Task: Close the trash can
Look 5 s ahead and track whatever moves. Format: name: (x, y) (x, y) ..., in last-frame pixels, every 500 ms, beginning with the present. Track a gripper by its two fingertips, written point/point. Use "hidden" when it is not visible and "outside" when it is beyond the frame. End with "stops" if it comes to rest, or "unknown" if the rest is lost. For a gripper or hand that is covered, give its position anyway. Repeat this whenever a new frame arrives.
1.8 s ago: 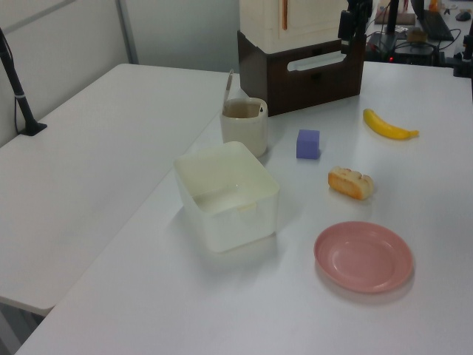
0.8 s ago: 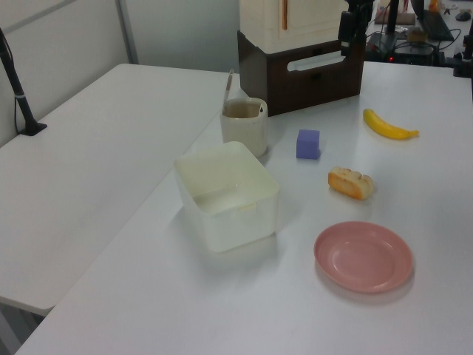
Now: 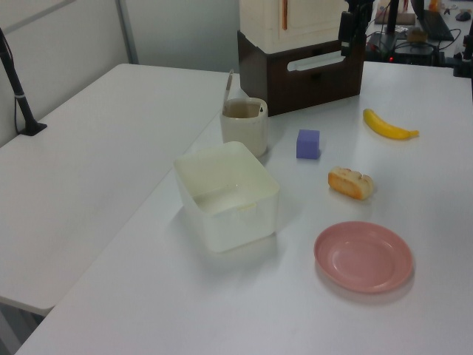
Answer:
gripper: (358, 43)/(345, 56) (358, 43)/(345, 56) (357, 44)/(347, 57) (321, 45)/(320, 46) (321, 45)/(321, 46) (321, 45)/(321, 46) (311, 41)/(311, 41) (311, 41)/(311, 41) (311, 41)/(311, 41) (297, 36)/(297, 36) (271, 50)/(271, 50)

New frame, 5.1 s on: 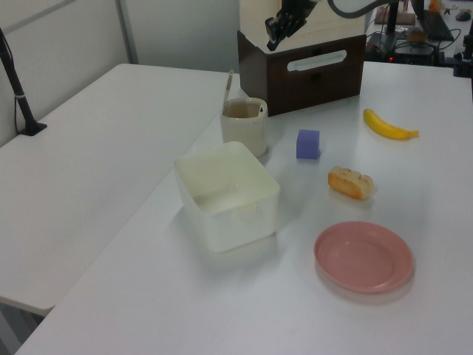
gripper: (271, 48)/(270, 48) (271, 48)/(270, 48) (268, 48)/(267, 48) (250, 49)/(250, 49) (224, 47)/(224, 47) (218, 61)/(217, 61) (222, 72)/(221, 72) (239, 81)/(238, 81) (252, 101)/(252, 101) (258, 106)/(257, 106) (260, 100)/(259, 100)

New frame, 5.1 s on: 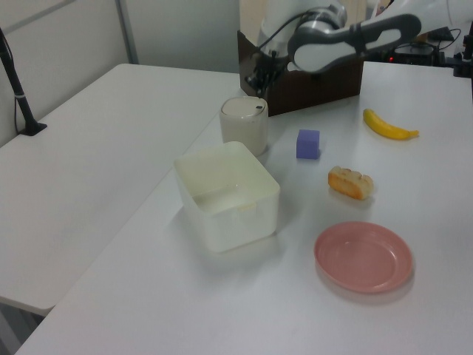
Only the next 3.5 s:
gripper: (259, 94)/(259, 94) (286, 76)/(286, 76) (337, 56)/(337, 56) (345, 57)/(345, 57) (350, 56)/(347, 58) (355, 48)/(342, 58) (358, 45)/(345, 56) (358, 45)/(346, 56)

